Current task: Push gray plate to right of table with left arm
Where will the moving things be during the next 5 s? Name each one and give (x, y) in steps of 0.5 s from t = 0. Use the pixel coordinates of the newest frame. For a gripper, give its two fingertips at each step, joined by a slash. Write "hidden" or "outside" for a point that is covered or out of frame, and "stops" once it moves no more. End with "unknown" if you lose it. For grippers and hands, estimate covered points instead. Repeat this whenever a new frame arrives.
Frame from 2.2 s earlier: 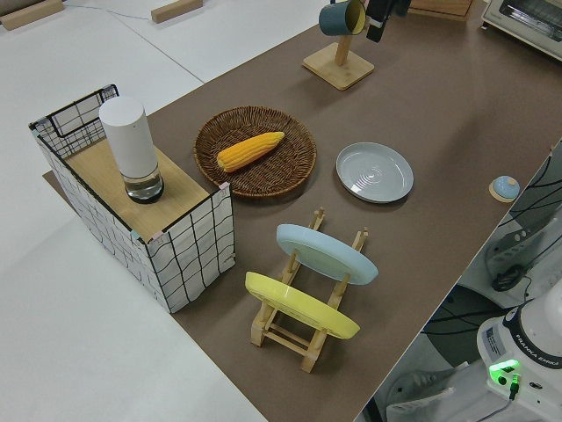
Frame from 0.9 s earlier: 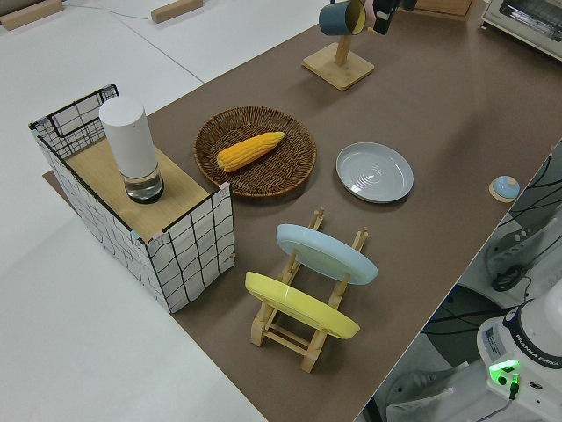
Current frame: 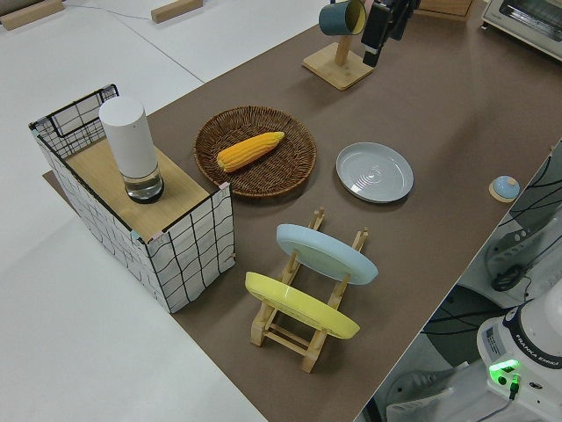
gray plate: (375, 172) (375, 172) (375, 172) (375, 172) (375, 172) (375, 172) (375, 173) (377, 176) (382, 172) (401, 160) (420, 146)
black robot gripper: (370, 64)/(396, 39) (364, 101)/(389, 76) (358, 138)/(382, 112) (352, 174)/(376, 148) (353, 186)/(374, 163) (355, 199)/(372, 178) (357, 206)/(369, 191) (362, 202)/(365, 197) (366, 197)/(369, 194) (385, 183)/(388, 179) (406, 167)/(408, 164)

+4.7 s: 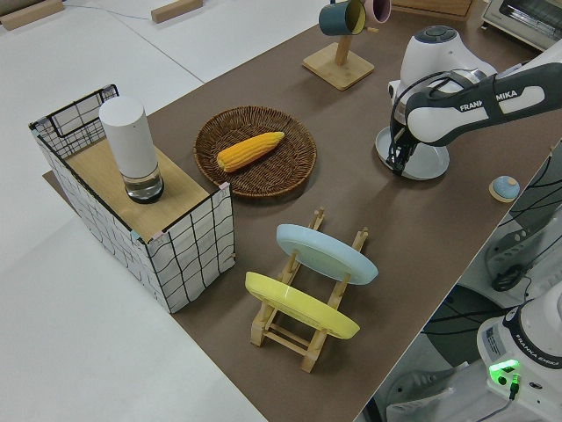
gray plate: (412, 152) (427, 141) (438, 131) (448, 120) (458, 110) (463, 101) (465, 95) (465, 92) stops
black robot gripper: (397, 174)/(400, 171) (413, 162)/(416, 158) (426, 151)/(428, 147) (437, 140)/(440, 137) (449, 130)/(452, 126) (456, 119)/(458, 116) (458, 115)/(462, 111) (459, 113)/(465, 108) (455, 110)/(464, 102) (437, 102)/(450, 88) (418, 96)/(435, 77)

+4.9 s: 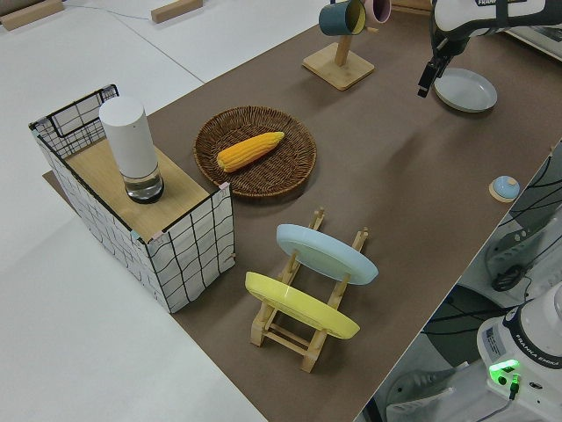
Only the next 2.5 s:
black robot gripper: (421, 96)/(438, 76) (393, 99)/(413, 79) (365, 103)/(388, 82) (369, 80)/(394, 58) (373, 57)/(401, 34) (378, 46)/(406, 23)

